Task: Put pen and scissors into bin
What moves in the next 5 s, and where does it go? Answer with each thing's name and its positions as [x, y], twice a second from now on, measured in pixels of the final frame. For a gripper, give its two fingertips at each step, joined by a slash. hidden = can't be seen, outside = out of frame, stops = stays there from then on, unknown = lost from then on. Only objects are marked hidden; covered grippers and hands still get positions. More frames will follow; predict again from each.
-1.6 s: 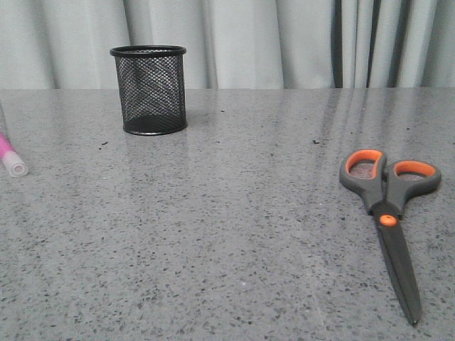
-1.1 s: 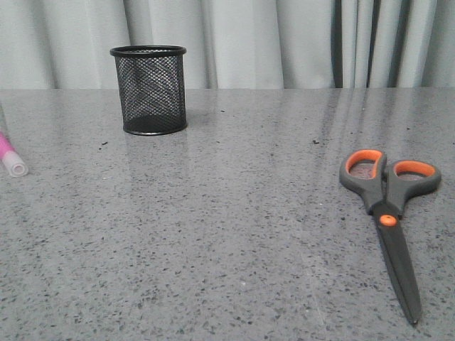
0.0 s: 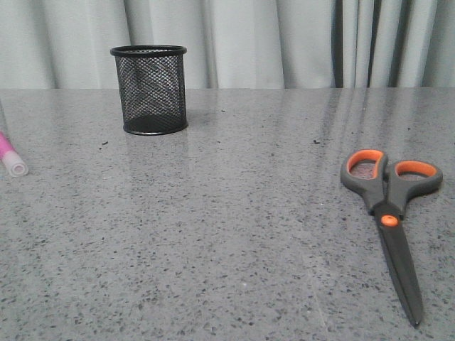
pink pen: [6, 150] [6, 150] [5, 149] [4, 147] [2, 145] [28, 48] hidden [150, 34] [151, 52] [151, 67] [150, 78]
robot's left gripper: outside outside outside/[35, 57] [22, 150]/[52, 138] [36, 159]/[54, 153] [74, 27]/[80, 23] outside [186, 23]/[191, 22] outside outside outside
robot's right gripper: outside outside outside outside outside outside outside outside outside outside [369, 102]/[436, 114]

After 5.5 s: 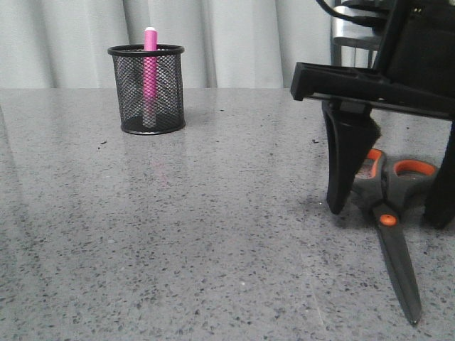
pink pen: [150, 78] [150, 78] [150, 78] [150, 78] [150, 78] [158, 79] [162, 78] stops
gray and orange scissors: [390, 212] [402, 210] [338, 164] hidden [144, 3] [142, 47] [142, 58] stops
robot's right gripper: [341, 200]/[415, 214] [357, 211]/[411, 217] [316, 155]/[339, 158] outside outside [133, 30]/[149, 33] outside outside stops

